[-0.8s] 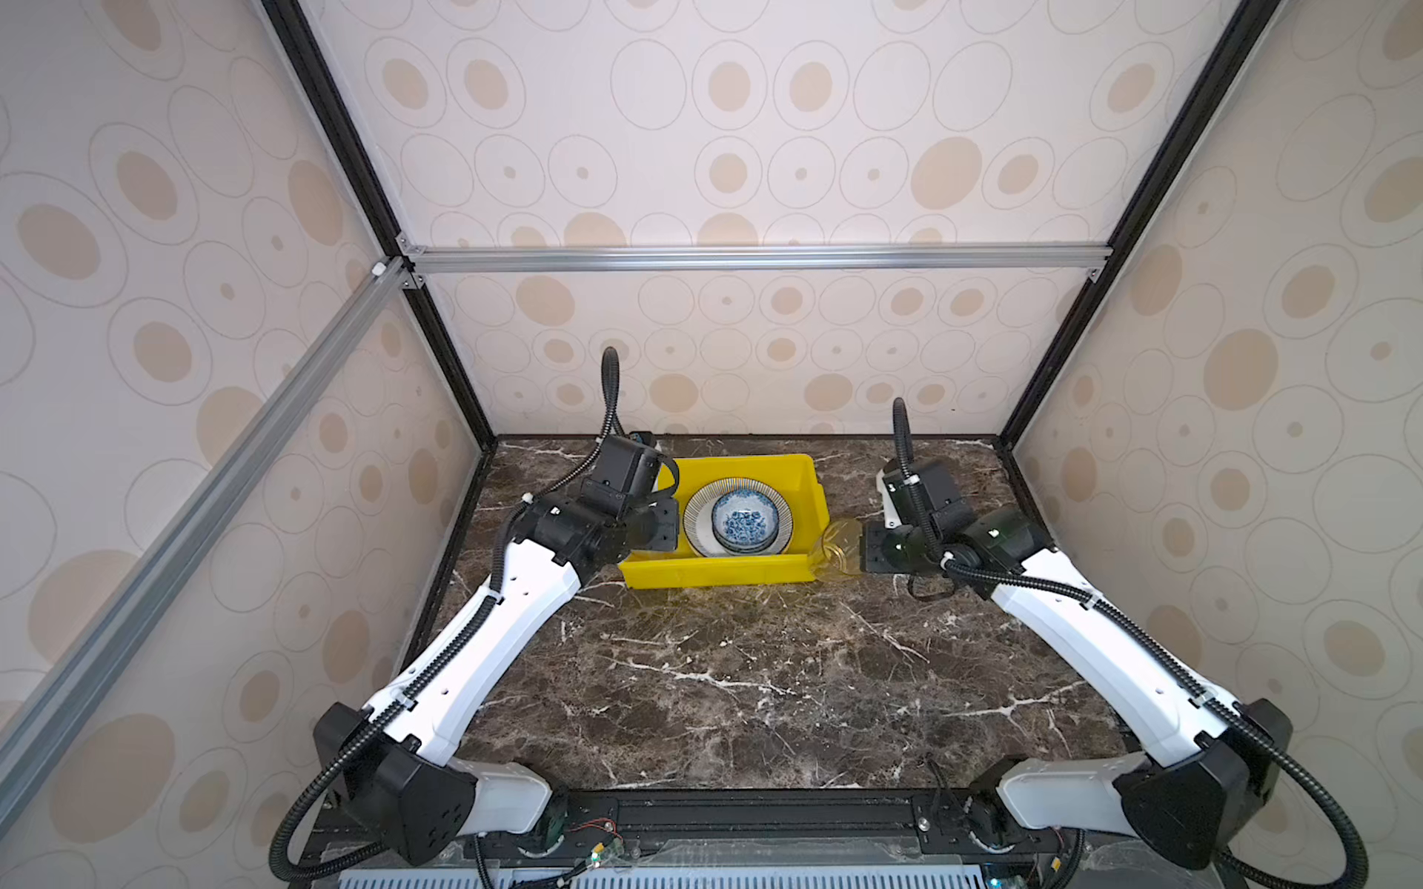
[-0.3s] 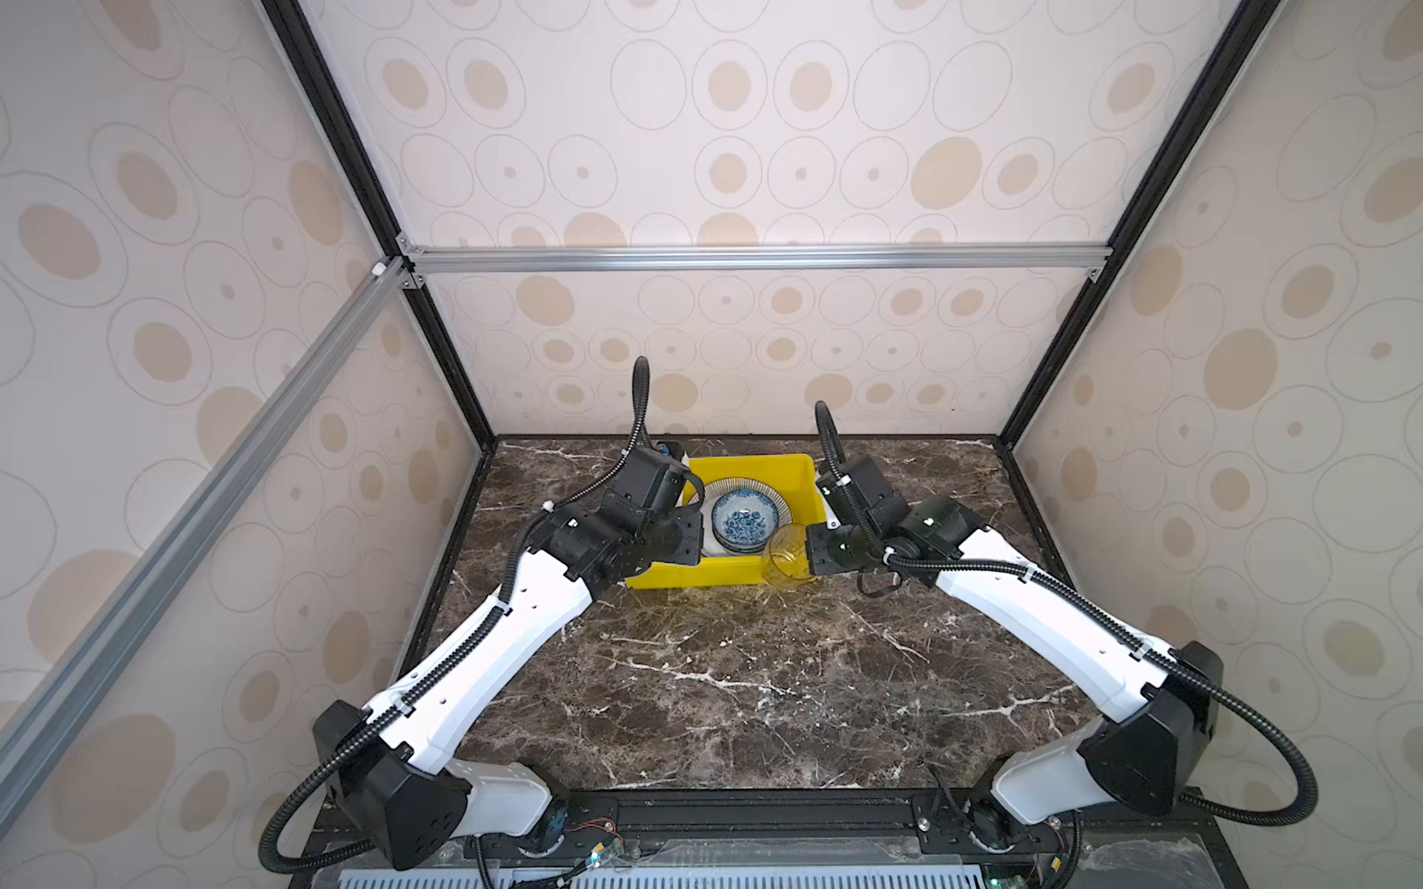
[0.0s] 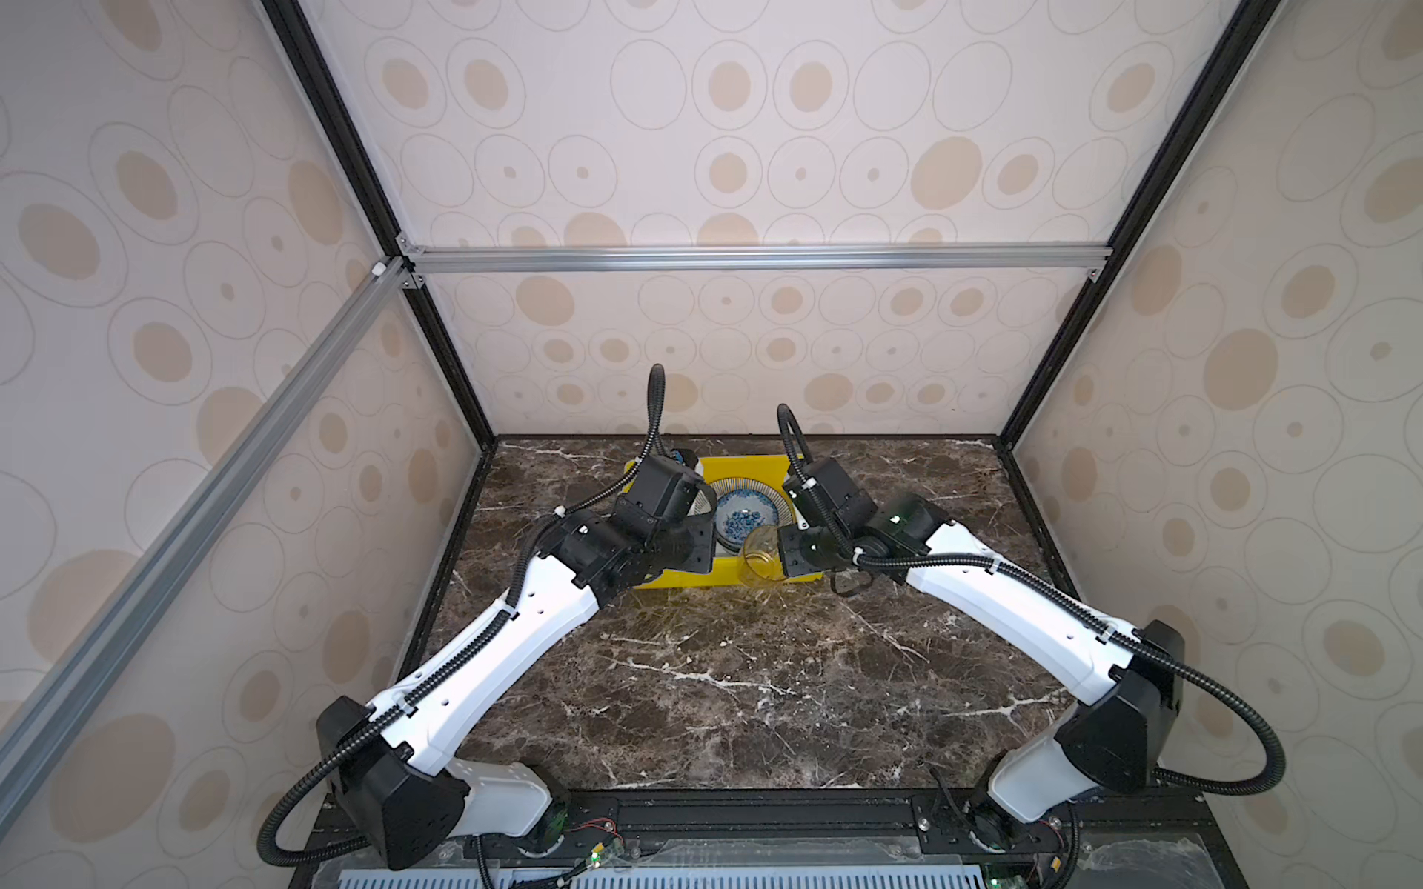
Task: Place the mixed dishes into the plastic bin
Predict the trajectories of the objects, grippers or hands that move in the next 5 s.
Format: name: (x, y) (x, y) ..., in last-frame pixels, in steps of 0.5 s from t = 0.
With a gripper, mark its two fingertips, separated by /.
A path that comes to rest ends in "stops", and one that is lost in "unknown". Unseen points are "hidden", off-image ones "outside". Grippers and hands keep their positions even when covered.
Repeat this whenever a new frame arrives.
translucent yellow cup: (765, 553) (740, 553) (734, 553) (728, 553) (713, 544) (685, 529) (660, 522) (645, 519) stops
robot's left gripper: (691, 537)/(715, 539) (705, 546)/(729, 549) (704, 552)/(722, 553) (703, 554)/(709, 554) (696, 544)/(699, 544) (658, 525)/(661, 525) (616, 500)/(619, 500) (619, 510)/(621, 510) (618, 522)/(620, 522) stops
robot's right gripper: (787, 545)/(789, 545) (763, 543)/(765, 542) (753, 548)/(755, 547) (742, 545)/(749, 544) (734, 540)/(763, 534) (745, 532)/(777, 525) (798, 513)/(837, 508) (861, 502)/(903, 504) (876, 504)/(917, 508) (878, 509)/(920, 512) (888, 518)/(930, 523)

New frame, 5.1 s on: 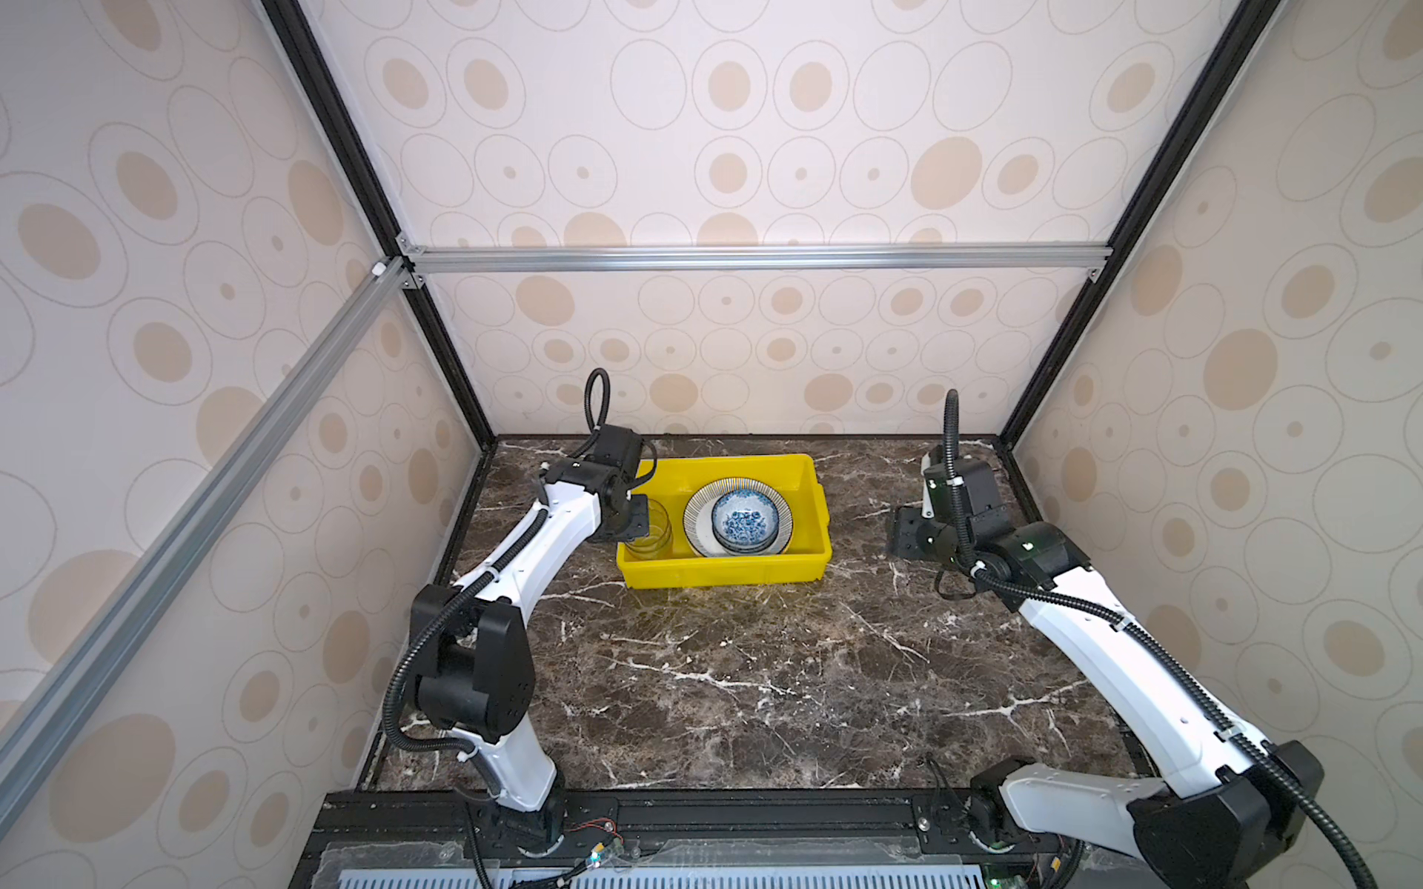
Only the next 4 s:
robot's left gripper: (618, 530)/(624, 530) (608, 524)/(629, 522) (571, 492)/(596, 489) (502, 551)/(548, 537) (494, 574)/(544, 554) (504, 572)/(553, 555) (517, 562)/(569, 550) stops
robot's right gripper: (890, 520)/(931, 525) (908, 522)/(950, 528) (933, 517)/(976, 524) (962, 523)/(1001, 535) (949, 548)/(987, 558) (941, 555)/(978, 563) (910, 552)/(948, 553) stops

